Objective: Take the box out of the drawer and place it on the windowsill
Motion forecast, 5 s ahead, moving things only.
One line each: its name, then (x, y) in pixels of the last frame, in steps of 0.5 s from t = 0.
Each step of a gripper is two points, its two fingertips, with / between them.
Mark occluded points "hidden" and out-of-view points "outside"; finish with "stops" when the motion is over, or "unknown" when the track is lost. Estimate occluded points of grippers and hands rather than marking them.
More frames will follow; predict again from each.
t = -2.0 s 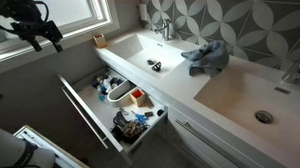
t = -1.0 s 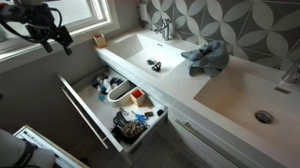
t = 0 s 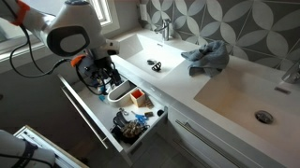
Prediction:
gripper: (117, 84)/(106, 77) (122, 93)/(114, 85) (123, 93)/(114, 84) (129, 96)/(122, 87) (133, 100)/(127, 90) (136, 101)/(130, 92) (139, 101)/(134, 91) (141, 103)/(137, 93) (143, 103)/(139, 95) (142, 103)/(139, 97) (142, 101)/(142, 101)

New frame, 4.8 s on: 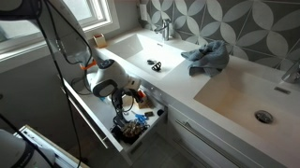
small wooden box with orange interior: (141, 100) (141, 100) (135, 100) (123, 91) (110, 81) (98, 71) (94, 65) (88, 54) (81, 28) (84, 19) (84, 19)
gripper: (142, 102)/(141, 99) (142, 101)/(141, 101) (135, 102)/(135, 102) (129, 101)/(128, 100) (122, 87)/(121, 87) (99, 68)/(99, 68) (97, 67)/(96, 67) (89, 50)/(88, 50) (79, 21)/(78, 21) (83, 16)/(83, 15) (83, 16)/(83, 15)

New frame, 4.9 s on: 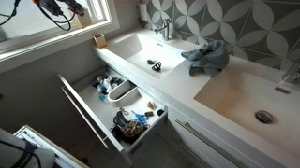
small wooden box with orange interior: (83, 19) (87, 18) (92, 17) (96, 18) (97, 18) stops
gripper: (83, 15)/(82, 15) (86, 15)/(85, 15) (92, 14)/(92, 14) (97, 16)/(96, 15) (97, 15)/(97, 15) (98, 15)/(98, 15) (99, 15)/(96, 13) (97, 9)/(90, 5) (92, 5)/(83, 1) (94, 13)/(84, 12) (96, 20)/(90, 20)

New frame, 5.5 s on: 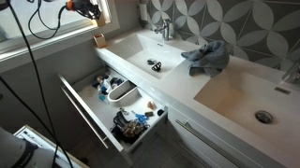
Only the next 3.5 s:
small wooden box with orange interior: (99, 19) (100, 19) (102, 18) stops
gripper: (99, 19)/(93, 19) (100, 18)/(94, 18) (102, 18)/(97, 18) (103, 18)/(98, 17) (102, 18)/(97, 18) (101, 15)/(96, 14) (102, 15)/(95, 14) (95, 11)/(84, 11)

